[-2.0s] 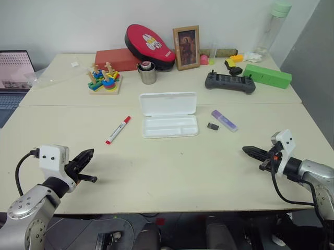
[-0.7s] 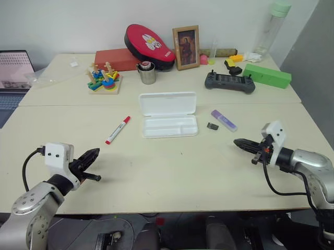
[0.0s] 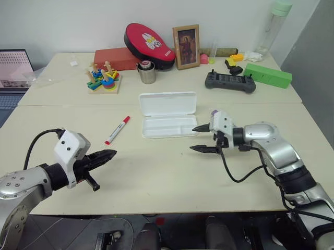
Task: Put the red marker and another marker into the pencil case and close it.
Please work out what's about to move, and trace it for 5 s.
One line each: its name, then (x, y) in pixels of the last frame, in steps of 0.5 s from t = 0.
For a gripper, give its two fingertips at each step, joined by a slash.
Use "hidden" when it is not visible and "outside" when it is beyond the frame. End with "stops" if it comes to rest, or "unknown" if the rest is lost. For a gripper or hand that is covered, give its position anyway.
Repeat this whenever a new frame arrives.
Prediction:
white plastic pencil case: (169, 115) (166, 115) (167, 119) (167, 122) (169, 133) (172, 142) stops
white marker with red cap: (118, 130) (114, 131) (113, 132) stops
left gripper: (116, 151)/(116, 153) (127, 152)/(127, 154) (127, 149)/(127, 151) (127, 146)/(127, 148) (126, 145)/(127, 147) (126, 144)/(127, 146) (126, 145)/(127, 147) (124, 146)/(125, 147) (106, 139)/(107, 141) (110, 133)/(111, 135) (112, 126)/(113, 128)
right gripper: (192, 130)/(189, 147) (185, 128)/(183, 144) (185, 135)/(184, 145) (186, 141)/(185, 146) (189, 153)/(189, 156) (191, 160)/(192, 167) (191, 151)/(192, 166) (194, 135)/(195, 157) (192, 126)/(193, 150) (186, 125)/(186, 149) (188, 127)/(188, 151)

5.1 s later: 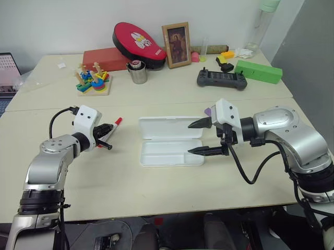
white marker with red cap: (110, 132) (110, 132) (110, 132) (110, 132) (112, 133) (112, 136) (119, 139) (153, 140) (173, 146) (173, 151) (173, 151)
left gripper: (112, 125)/(113, 127) (104, 124)/(116, 130) (108, 129)/(122, 133) (109, 130)/(121, 133) (112, 131)/(117, 133) (112, 134)/(116, 137) (118, 136)/(123, 141) (152, 137)/(155, 143) (173, 139)/(175, 149) (171, 129)/(175, 152) (163, 113)/(169, 141)
right gripper: (188, 127)/(188, 151) (188, 127)/(188, 151) (188, 128)/(188, 152) (188, 128)/(188, 152) (188, 128)/(188, 152) (190, 129)/(190, 153) (192, 130)/(192, 153) (194, 129)/(194, 152) (195, 129)/(195, 152) (198, 127)/(197, 149) (213, 118)/(209, 137)

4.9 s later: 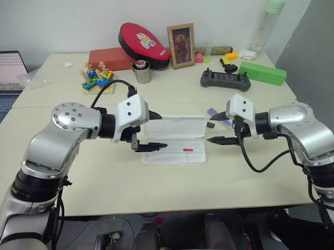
purple highlighter marker: (220, 119) (220, 119) (218, 118) (219, 118) (220, 117) (220, 117) (197, 135) (169, 147) (164, 153) (162, 159) (162, 160)
left gripper: (162, 118)/(168, 145) (163, 93)/(174, 121) (162, 89)/(175, 115) (160, 89)/(174, 115) (158, 92)/(172, 118) (142, 109)/(153, 134) (129, 116)/(140, 141) (116, 108)/(131, 131) (116, 107)/(131, 130) (119, 111)/(133, 133) (123, 114)/(136, 139)
right gripper: (209, 119)/(207, 140) (229, 110)/(219, 125) (225, 113)/(216, 123) (223, 116)/(217, 122) (224, 116)/(219, 122) (225, 115)/(221, 124) (202, 131)/(201, 143) (174, 143)/(172, 154) (167, 148)/(166, 159) (167, 141)/(166, 162) (175, 127)/(173, 152)

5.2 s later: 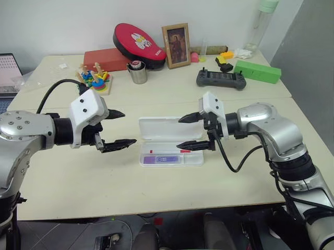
small black eraser: (207, 124) (207, 124) (206, 124) (206, 124) (206, 124) (207, 123) (217, 112) (217, 115) (200, 144) (192, 154) (188, 161)
left gripper: (125, 115)/(137, 141) (132, 124)/(141, 152) (134, 119)/(143, 147) (134, 117)/(143, 145) (133, 116)/(143, 144) (132, 116)/(142, 144) (132, 118)/(142, 145) (131, 122)/(141, 149) (135, 130)/(142, 158) (141, 139)/(146, 167) (143, 138)/(148, 166)
right gripper: (178, 121)/(176, 146) (208, 99)/(199, 118) (212, 107)/(203, 122) (203, 116)/(199, 130) (204, 119)/(201, 127) (205, 120)/(204, 124) (214, 110)/(213, 115) (214, 113)/(214, 118) (198, 141)/(197, 147) (191, 151)/(190, 156) (187, 150)/(184, 162)

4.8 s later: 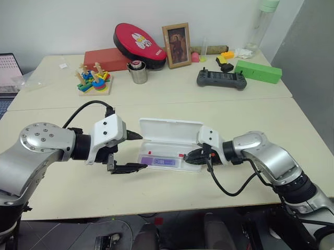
white plastic pencil case: (171, 145) (171, 145) (171, 145) (171, 145) (170, 150) (169, 154) stops
small black eraser: (188, 158) (188, 165) (189, 165) (189, 165) (189, 165) (189, 165) (189, 165) hidden hidden hidden hidden
left gripper: (143, 138)/(148, 166) (142, 138)/(148, 166) (139, 134)/(145, 161) (134, 128)/(142, 154) (130, 122)/(140, 147) (126, 116)/(138, 140) (124, 115)/(138, 139) (128, 127)/(140, 150) (128, 135)/(139, 157) (114, 136)/(130, 151) (103, 136)/(124, 145)
right gripper: (186, 155)/(185, 161) (187, 142)/(183, 165) (196, 129)/(194, 142) (205, 117)/(205, 119) (193, 126)/(193, 128) (182, 135)/(182, 137) (172, 146)/(172, 148) (169, 152)/(169, 153) (173, 152)/(173, 154) (198, 138)/(198, 139) (218, 126)/(218, 128)

